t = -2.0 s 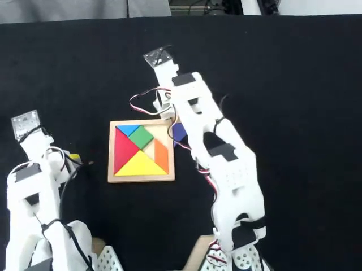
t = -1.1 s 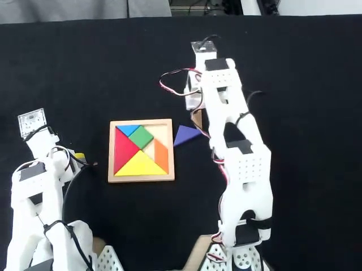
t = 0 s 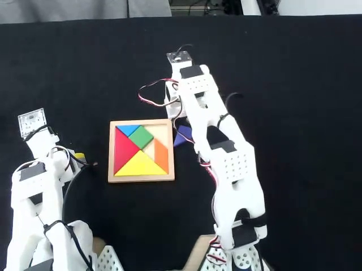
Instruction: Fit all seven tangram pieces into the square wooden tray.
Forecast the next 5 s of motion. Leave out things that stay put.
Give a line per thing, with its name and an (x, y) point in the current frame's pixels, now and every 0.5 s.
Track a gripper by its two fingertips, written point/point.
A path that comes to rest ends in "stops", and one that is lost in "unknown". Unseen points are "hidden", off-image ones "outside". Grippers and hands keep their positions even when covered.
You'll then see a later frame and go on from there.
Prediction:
small brown triangle: hidden (194, 121) (188, 120) (166, 133) (152, 149) stops
right gripper: (184, 123)/(199, 120) (188, 122)/(201, 119) (182, 121)/(194, 118) (160, 134)/(172, 131) (146, 149)/(157, 147) (143, 148)/(156, 147) (160, 136)/(175, 134) (196, 120)/(209, 115) (205, 129)/(217, 121) (198, 141)/(210, 133) (191, 153)/(203, 145)

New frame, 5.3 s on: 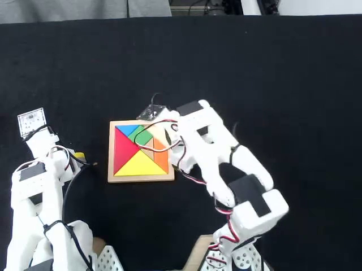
purple triangle: hidden (198, 158) (197, 155) (197, 155) (197, 154) (197, 154) (197, 154) (195, 154) (197, 152) (202, 148) (206, 145)
right gripper: (187, 160)/(199, 152) (191, 156)/(201, 148) (190, 152)/(200, 145) (189, 152)/(200, 144) (190, 150)/(201, 142) (192, 148)/(201, 140) (191, 146)/(201, 139) (188, 143)/(198, 136) (193, 144)/(201, 136) (203, 147)/(208, 137) (213, 150)/(216, 138)

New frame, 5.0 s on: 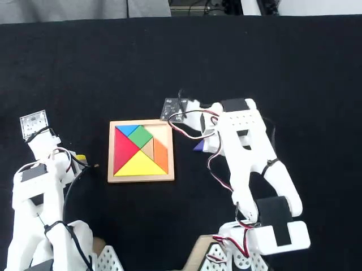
purple triangle: (206, 145) (206, 145) (206, 144) (206, 143) hidden (161, 134) (158, 131) stops
left gripper: (59, 168)/(85, 157) (58, 168)/(85, 156) (58, 168)/(85, 156) (58, 168)/(85, 156) (58, 168)/(85, 156) (58, 168)/(85, 156) (58, 168)/(85, 156) (58, 168)/(85, 156) (58, 168)/(85, 156) (58, 168)/(84, 156) (42, 142)/(72, 130)
right gripper: (213, 150)/(216, 138) (208, 151)/(212, 138) (206, 149)/(210, 137) (205, 145)/(211, 135) (194, 135)/(204, 127) (156, 139)/(165, 131) (153, 136)/(163, 127) (154, 135)/(165, 125) (157, 132)/(167, 123) (156, 135)/(163, 128) (181, 114)/(189, 110)

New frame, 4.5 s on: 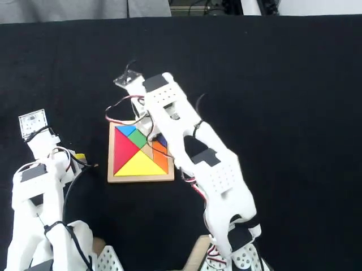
left gripper: (58, 168)/(84, 156) (42, 142)/(72, 130) (26, 115)/(59, 105) (33, 111)/(70, 104) (46, 122)/(86, 118) (54, 133)/(92, 129) (76, 141)/(109, 139) (78, 161)/(112, 159) (80, 181)/(115, 178) stops
right gripper: (156, 135)/(163, 128) (181, 114)/(189, 110) (207, 94)/(216, 91) (223, 98)/(230, 97) (230, 113)/(235, 112) (226, 122)/(231, 121) (214, 133)/(219, 133) (218, 154)/(223, 154) (222, 175)/(226, 174) stops

